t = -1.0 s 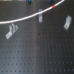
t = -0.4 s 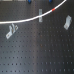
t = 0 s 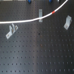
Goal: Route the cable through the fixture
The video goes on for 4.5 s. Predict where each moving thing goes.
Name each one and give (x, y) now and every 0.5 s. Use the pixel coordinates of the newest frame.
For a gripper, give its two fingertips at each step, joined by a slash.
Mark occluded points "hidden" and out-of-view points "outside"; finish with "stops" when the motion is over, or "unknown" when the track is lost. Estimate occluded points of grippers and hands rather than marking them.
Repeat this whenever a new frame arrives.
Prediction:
white cable with red tape: (37, 19) (35, 18) (49, 14) (48, 13) (48, 13) (48, 13) (48, 13) (47, 13) (45, 15) (45, 16)
robot gripper: outside outside (66, 3)/(67, 3) (66, 3)/(67, 3) (66, 3)/(67, 2) (66, 3)/(67, 2) (65, 3)/(67, 3) (64, 3)/(66, 3) (61, 4)/(62, 4) (60, 5)/(61, 4)

